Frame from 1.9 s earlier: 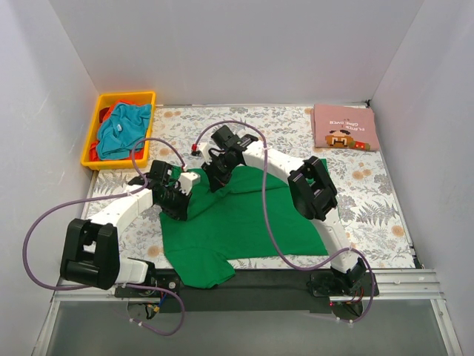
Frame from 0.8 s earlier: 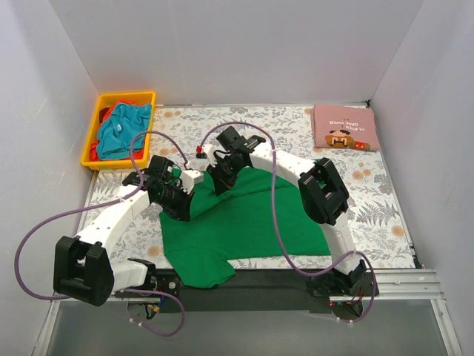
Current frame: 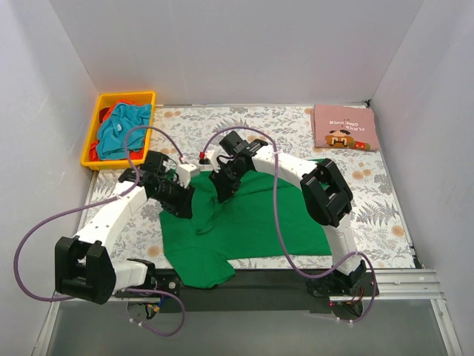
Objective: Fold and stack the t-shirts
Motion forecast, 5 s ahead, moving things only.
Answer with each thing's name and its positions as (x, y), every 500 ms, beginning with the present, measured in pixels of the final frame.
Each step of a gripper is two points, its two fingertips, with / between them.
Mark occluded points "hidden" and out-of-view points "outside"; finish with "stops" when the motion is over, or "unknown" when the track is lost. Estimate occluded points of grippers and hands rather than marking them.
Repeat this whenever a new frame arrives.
green t-shirt: (244, 218) (244, 218) (244, 218) (240, 208) (236, 199) (236, 198) (236, 198) (236, 198) (237, 197) (239, 193) (239, 193)
robot's left gripper: (185, 212)/(192, 216) (175, 176)/(181, 176) (175, 183)/(180, 182) (173, 158)/(179, 158) (194, 158)/(201, 159) (207, 175)/(214, 177) (226, 197)/(232, 201) (205, 177)/(211, 179) (224, 195)/(229, 198) (205, 179)/(211, 181) (181, 201)/(190, 209)
robot's right gripper: (220, 201)/(221, 197) (264, 158)/(266, 156) (300, 171)/(301, 170) (298, 163)/(302, 161) (299, 152)/(303, 150) (309, 171)/(313, 169) (310, 170)/(313, 169) (310, 170)/(313, 169) (310, 169)/(313, 168) (309, 160)/(312, 159) (315, 170)/(324, 161)

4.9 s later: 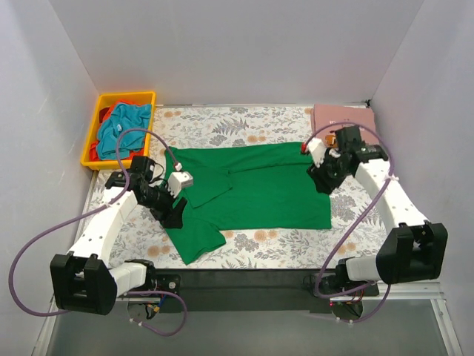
green t-shirt: (239, 193) (239, 193) (239, 193) (239, 193) (239, 194) (241, 189) (243, 182) (243, 179) stops
robot's left gripper: (174, 215)/(182, 226) (170, 220)/(179, 231) (170, 228)/(177, 239) (175, 234)/(179, 245) (173, 238)/(173, 240) (175, 219)/(175, 221) (176, 190)/(177, 191) (179, 178)/(180, 180) (181, 176)/(182, 178) (182, 173)/(183, 174) (181, 171)/(182, 173)
robot's right gripper: (317, 192)/(324, 183) (322, 231)/(327, 221) (324, 230)/(326, 226) (326, 225)/(326, 225) (327, 224)/(327, 224) (332, 210)/(332, 210) (330, 191)/(330, 191) (328, 186)/(328, 186) (327, 182)/(327, 182) (326, 179)/(326, 179) (325, 175)/(325, 175)

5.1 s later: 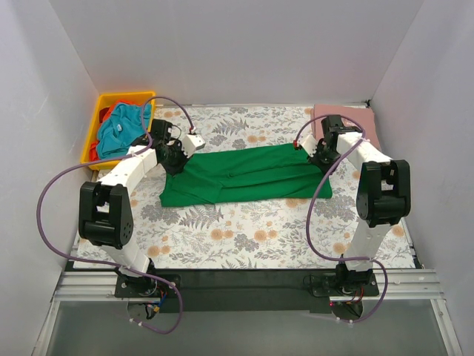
green t-shirt: (244, 175) (244, 174) (244, 174) (244, 174) (244, 174) (244, 174) (245, 174) (247, 175) (248, 189) stops
robot's left gripper: (181, 170)/(182, 172) (181, 171)/(182, 172) (160, 166)/(168, 172) (160, 193)/(173, 197) (163, 197)/(176, 199) (164, 200)/(175, 201) (167, 201)/(168, 201) (159, 194)/(160, 194) (158, 220)/(164, 220) (162, 198)/(169, 199) (167, 199)/(175, 197)
robot's right gripper: (325, 174)/(325, 174) (324, 174)/(324, 174) (334, 170)/(340, 164) (329, 187)/(336, 184) (325, 195)/(333, 193) (328, 195)/(329, 195) (329, 195)/(329, 195) (337, 194)/(337, 194) (336, 214)/(343, 210) (308, 179)/(313, 175) (220, 208)/(221, 200)

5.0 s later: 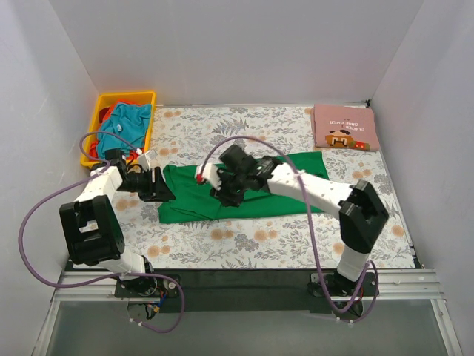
robot's left gripper: (168, 199)/(175, 197) (152, 185)/(160, 181) (152, 186)/(159, 181) (152, 186)/(159, 181) (152, 186)/(159, 181) (152, 183)/(158, 180) (177, 168)/(183, 168) (183, 173)/(191, 172) (186, 175)/(193, 174) (191, 174)/(194, 174) (193, 170)/(194, 170)
robot's right gripper: (224, 205)/(225, 197) (210, 224)/(210, 213) (211, 215)/(211, 215) (210, 199)/(210, 199) (220, 177)/(220, 177) (223, 176)/(223, 176) (227, 180)/(227, 180) stops

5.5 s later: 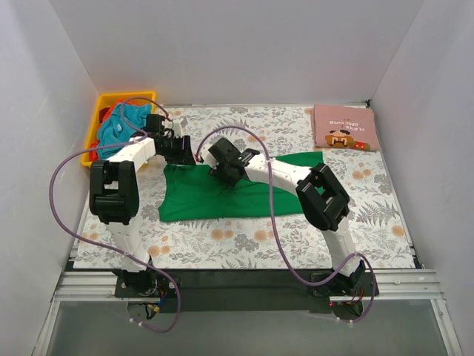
green t-shirt: (248, 189) (248, 189) (249, 190) (249, 196) (249, 199) (249, 198) (241, 191) (238, 189) (240, 182) (239, 168) (238, 166)
robot's left gripper: (187, 164)/(196, 164) (184, 159)/(190, 160) (187, 198)/(192, 197) (195, 138)/(202, 138) (204, 172)/(211, 172) (212, 160)/(218, 160) (210, 159)/(216, 159) (212, 172)/(219, 171) (215, 166)/(221, 165) (216, 152)/(222, 151) (210, 144)/(220, 143)
robot's right gripper: (231, 179)/(236, 169) (260, 169)/(267, 159) (288, 203)/(292, 198) (250, 246)/(250, 238) (273, 200)/(275, 198) (257, 233)/(257, 233) (248, 179)/(249, 177) (239, 162)/(240, 161) (243, 156)/(245, 155) (244, 146)/(246, 145) (245, 133)/(259, 126)

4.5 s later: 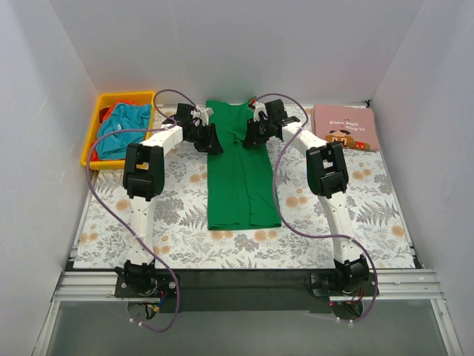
green t-shirt: (239, 168) (238, 166) (238, 166) (238, 166) (238, 166) (238, 166) (237, 174) (238, 174) (238, 163) (237, 158) (237, 155)
robot's left gripper: (216, 153)/(222, 152) (211, 147)/(220, 146) (193, 149)/(206, 166) (205, 215)/(209, 230) (209, 222)/(212, 237) (211, 224)/(211, 228) (208, 233)/(208, 235) (207, 216)/(208, 219) (205, 177)/(206, 179) (206, 155)/(207, 157) (194, 147)/(203, 160)
robot's right gripper: (244, 146)/(246, 145) (244, 137)/(258, 130) (270, 152)/(283, 129) (274, 228)/(274, 214) (272, 230)/(271, 219) (268, 222)/(268, 222) (271, 233)/(271, 233) (269, 218)/(269, 218) (265, 178)/(265, 178) (260, 154)/(260, 154) (269, 150)/(271, 137)

